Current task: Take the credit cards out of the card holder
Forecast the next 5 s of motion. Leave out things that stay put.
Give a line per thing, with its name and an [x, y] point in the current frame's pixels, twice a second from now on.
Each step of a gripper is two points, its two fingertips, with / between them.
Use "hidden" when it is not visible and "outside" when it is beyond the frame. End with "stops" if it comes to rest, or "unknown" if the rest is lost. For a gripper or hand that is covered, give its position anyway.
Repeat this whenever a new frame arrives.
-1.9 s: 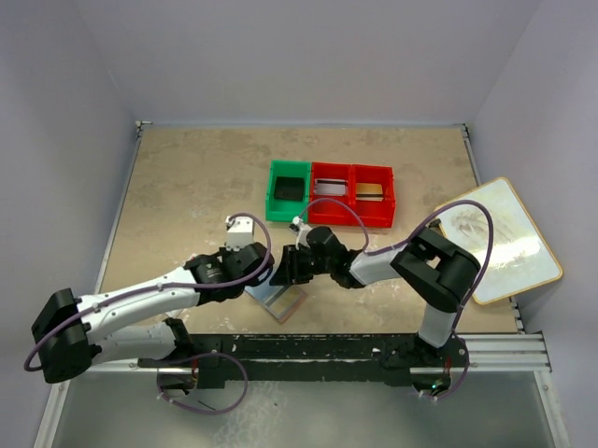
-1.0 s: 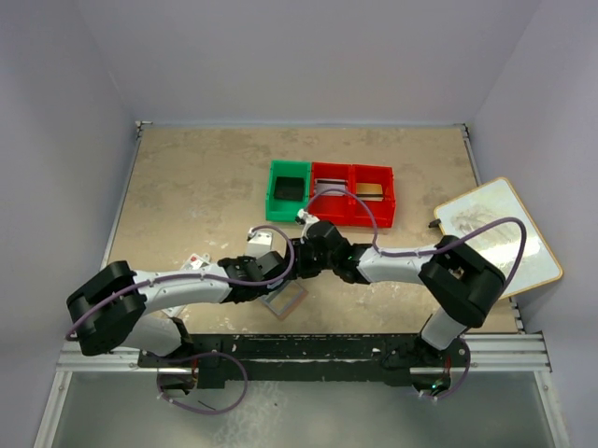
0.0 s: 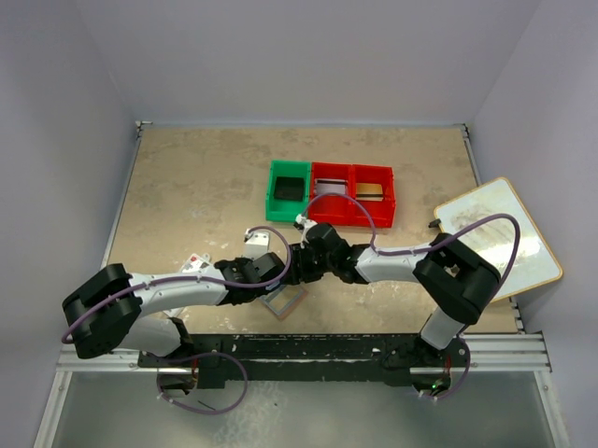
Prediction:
brown card holder with blue sleeves: [278, 292] [275, 293] [272, 295] [267, 298] [265, 299] [263, 300] [261, 300] [258, 299] [258, 294] [273, 281] [281, 274]
gold credit card: [286, 299] hidden hidden hidden hidden hidden [265, 311] [262, 310] [265, 304] [284, 281] [293, 270]
black credit card: hidden [282, 300] [276, 301] [272, 306] hidden hidden hidden hidden hidden hidden hidden
robot's left gripper: [253, 282]/[256, 283] [253, 283]/[256, 283] [251, 283]/[255, 284] [250, 284]/[253, 284] [250, 284]/[253, 285] [248, 283]/[251, 283] [244, 280]/[249, 280] [239, 262]/[257, 260] [240, 270]/[253, 268] [240, 276]/[252, 273] [239, 284]/[253, 282]
robot's right gripper: [281, 281]/[291, 279] [278, 281]/[287, 279] [273, 280]/[281, 278] [270, 286]/[278, 284] [266, 286]/[275, 287] [262, 279]/[269, 282] [276, 274]/[284, 279] [269, 319]/[279, 318] [273, 309]/[284, 311] [285, 267]/[296, 270] [287, 253]/[300, 251]

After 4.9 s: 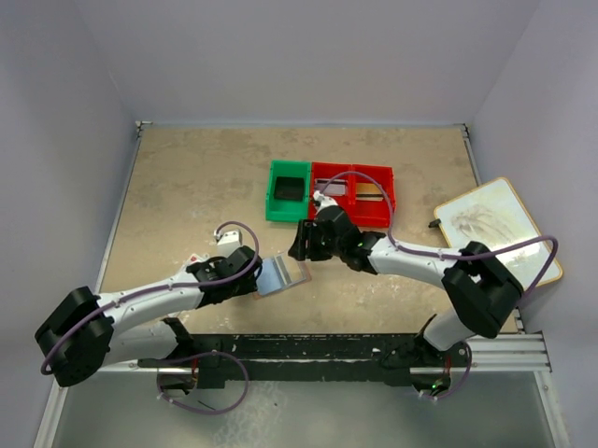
gold credit card: [293, 270] [294, 270] [295, 270] [296, 270] [296, 270] [294, 269] hidden hidden [274, 274] stops
robot's left gripper: [238, 284]/[253, 282] [246, 281]/[258, 279] [248, 281]/[255, 280] [250, 280]/[254, 280] [250, 280]/[253, 280] [250, 280]/[253, 279] [250, 280]/[253, 279] [250, 279]/[253, 279] [246, 273]/[255, 272] [267, 269]/[277, 267] [265, 279]/[272, 278]
robot's right gripper: [290, 253]/[303, 252] [285, 264]/[297, 262] [286, 265]/[299, 263] [289, 264]/[302, 262] [289, 264]/[302, 262] [284, 265]/[296, 263] [273, 257]/[283, 256] [264, 267]/[272, 267] [271, 254]/[279, 253] [279, 263]/[287, 263] [280, 268]/[286, 267]

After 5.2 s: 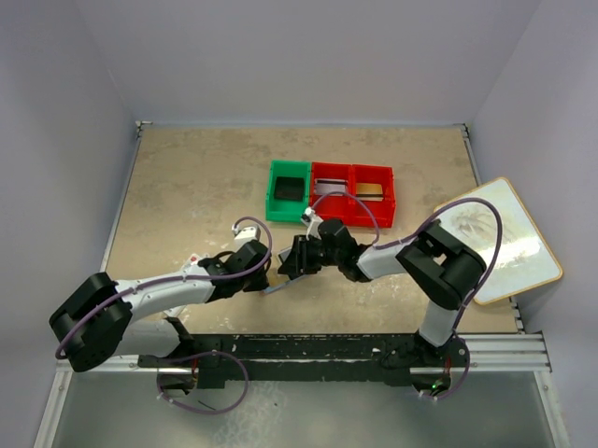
gold credit card: [276, 274] [276, 274] [276, 274] [277, 273] [278, 273] [280, 271] [289, 263] [298, 247] [314, 232] [343, 208] [370, 194]
robot's left gripper: [262, 281]/[266, 280] [261, 281]/[264, 280] [261, 281]/[264, 280] [261, 280]/[264, 280] [261, 280]/[264, 280] [261, 280]/[264, 280] [261, 280]/[264, 280] [259, 277]/[263, 277] [245, 268]/[258, 267] [231, 249]/[255, 247] [210, 240]/[238, 239]
robot's right gripper: [279, 271]/[285, 270] [280, 270]/[284, 270] [280, 270]/[282, 270] [283, 267]/[283, 267] [279, 262]/[281, 262] [281, 262]/[281, 262] [294, 257]/[294, 257] [301, 241]/[301, 241] [316, 230]/[316, 230] [342, 213]/[342, 213] [367, 197]/[367, 197]

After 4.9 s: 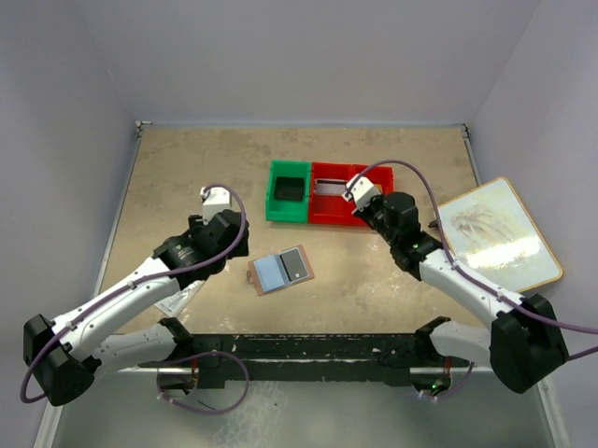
robot's left gripper: [212, 241]/[240, 240] [204, 231]/[233, 231] [201, 229]/[230, 229] [199, 228]/[228, 228] [200, 229]/[228, 228] [201, 229]/[229, 229] [207, 232]/[234, 233] [246, 240]/[271, 242] [258, 262]/[277, 264] [275, 282]/[292, 285] [249, 271]/[274, 272]
robot's right gripper: [365, 198]/[365, 198] [372, 190]/[372, 190] [372, 182]/[372, 182] [366, 177]/[366, 177] [365, 185]/[365, 185] [364, 195]/[366, 187] [364, 173]/[375, 161] [323, 253]/[332, 251] [310, 277]/[318, 278] [296, 256]/[307, 257] [307, 253]/[321, 254]

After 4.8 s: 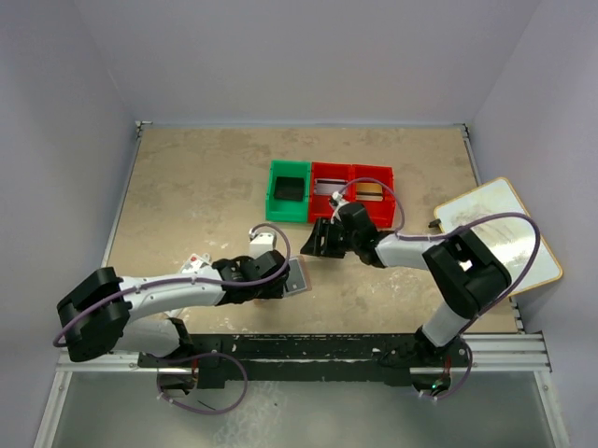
brown card holder with blue sleeves: [280, 279] [279, 280] [278, 280] [280, 277] [289, 280] [294, 283] stops
black credit card: [293, 275] [293, 275] [292, 275] [290, 269] [290, 267] hidden [281, 275] stops
robot's left gripper: [259, 286]/[280, 287] [244, 258]/[270, 259] [258, 265]/[282, 269] [254, 276]/[276, 277] [269, 294]/[290, 294] [302, 309]/[322, 310] [255, 266]/[275, 262] [266, 257]/[280, 257] [276, 271]/[282, 272] [274, 272]/[279, 272] [269, 266]/[276, 267]
robot's right gripper: [302, 250]/[316, 252] [298, 272]/[310, 274] [287, 297]/[300, 301] [298, 267]/[311, 274] [289, 251]/[304, 254] [291, 244]/[306, 245] [291, 267]/[301, 269] [284, 278]/[290, 281] [290, 280]/[295, 284] [291, 274]/[295, 278] [289, 273]/[294, 277]

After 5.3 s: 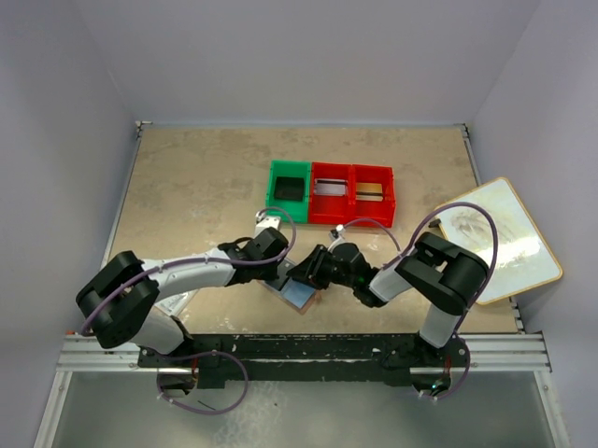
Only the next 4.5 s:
robot's right gripper: [288, 272]/[293, 276] [286, 273]/[289, 275] [283, 272]/[283, 272] [289, 274]/[289, 274] [290, 276]/[291, 277] [289, 276]/[289, 276] [296, 276]/[296, 276] [295, 276]/[296, 277] [298, 276]/[298, 276] [303, 275]/[304, 275]

